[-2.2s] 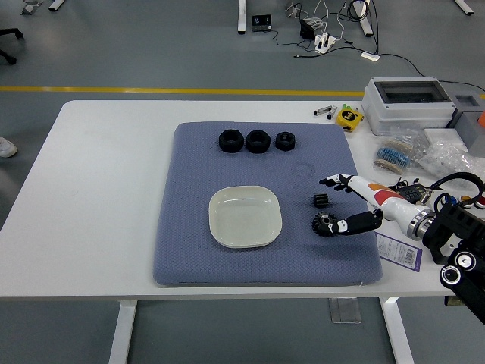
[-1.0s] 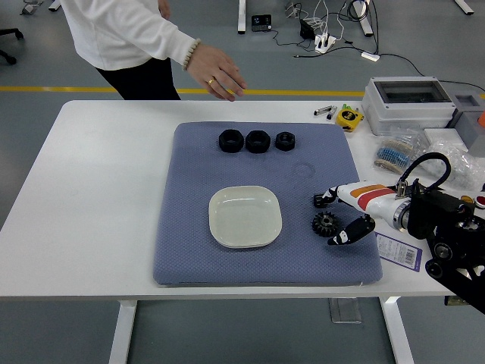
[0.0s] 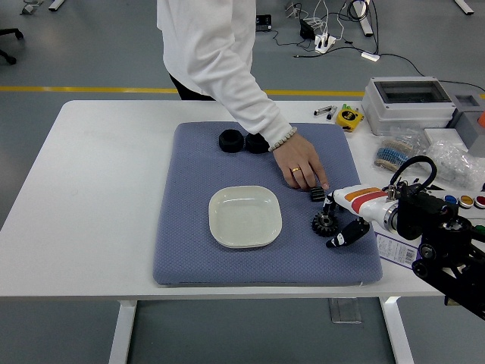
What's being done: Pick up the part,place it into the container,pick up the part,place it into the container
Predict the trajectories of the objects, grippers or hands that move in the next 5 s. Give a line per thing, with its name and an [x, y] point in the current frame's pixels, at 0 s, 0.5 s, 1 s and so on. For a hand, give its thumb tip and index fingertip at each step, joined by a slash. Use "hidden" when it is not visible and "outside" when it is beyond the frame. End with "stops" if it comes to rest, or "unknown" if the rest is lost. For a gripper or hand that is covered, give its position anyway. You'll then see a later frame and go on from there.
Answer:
large black gear: [325, 224] [324, 224] [324, 224] [316, 213] [270, 215] [250, 219] [255, 222] stops
five-fingered robot hand: [327, 244]/[323, 215] [323, 238]/[324, 214] [321, 238]/[324, 215] [314, 227]/[316, 201] [270, 231]/[268, 202] [253, 234]/[248, 207] [258, 238]/[245, 199] [265, 227]/[246, 177] [289, 209]/[277, 166] [317, 211]/[313, 182] [321, 210]/[322, 192]
human hand with ring and bracelet on the left: [313, 180]/[327, 188] [311, 114]/[321, 119] [227, 62]/[232, 71] [259, 75]/[266, 85] [208, 78]/[213, 89] [122, 71]/[120, 80] [67, 76]/[64, 85] [35, 82]/[33, 91] [11, 77]/[9, 85] outside outside
human hand with watch on the right: outside outside [237, 30]/[240, 36] [230, 22]/[232, 28] [232, 31]/[234, 36] [220, 40]/[221, 44] [173, 30]/[174, 35] [118, 14]/[121, 18] [92, 8]/[95, 12] outside outside

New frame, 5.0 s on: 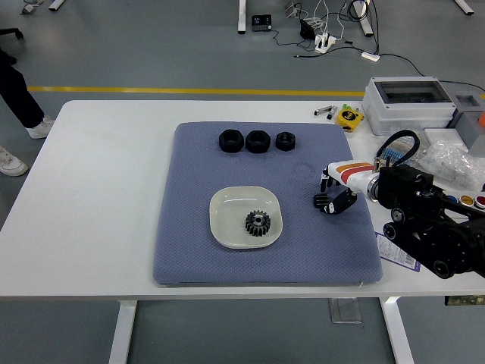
small black gear: [321, 201] [321, 202] [318, 201] [308, 194] [284, 194] [251, 201] [241, 203] stops
five-fingered robot hand: [321, 210]/[322, 192] [319, 211]/[324, 195] [316, 210]/[321, 194] [305, 203]/[309, 186] [281, 206]/[284, 186] [256, 217]/[251, 184] [256, 202]/[247, 152] [256, 155]/[259, 107] [326, 90]/[312, 79] [401, 68]/[353, 78] [422, 74]/[373, 79]

